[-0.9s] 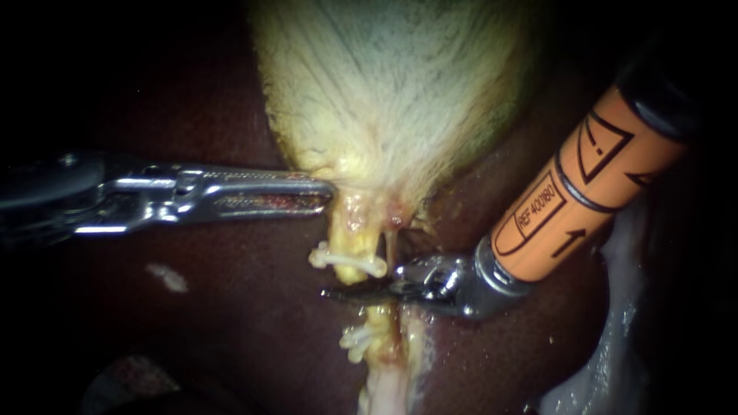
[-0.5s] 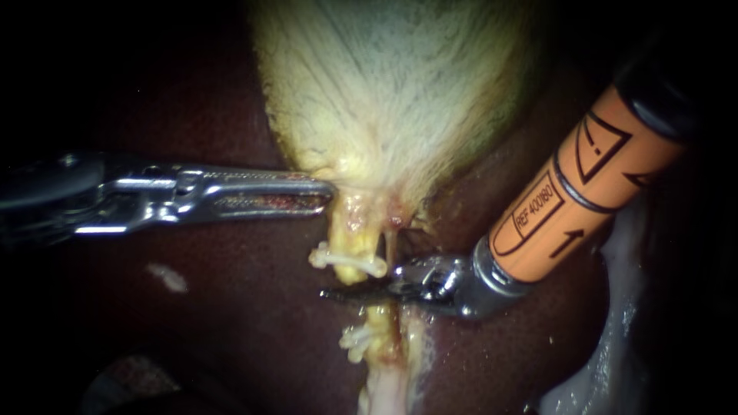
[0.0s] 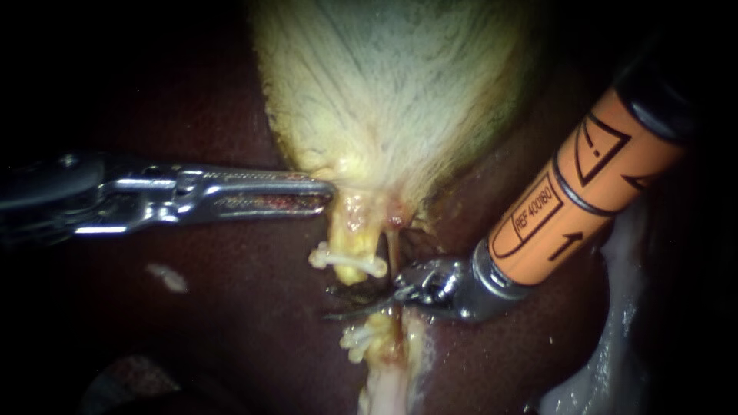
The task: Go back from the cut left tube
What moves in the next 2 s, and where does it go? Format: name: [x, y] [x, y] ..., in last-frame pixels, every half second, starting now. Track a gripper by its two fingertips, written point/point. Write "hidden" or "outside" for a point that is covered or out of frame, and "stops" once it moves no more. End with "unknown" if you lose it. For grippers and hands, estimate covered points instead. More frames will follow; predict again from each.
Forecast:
left gripper (forceps): [332, 188]/[327, 206] [332, 189]/[327, 207] [332, 190]/[327, 208] [332, 190]/[327, 208] [351, 203]/[345, 221]
right gripper (scissors): [327, 289]/[323, 317] [337, 329]/[338, 368] [390, 289]/[395, 338] [442, 249]/[451, 309] [464, 235]/[475, 299]

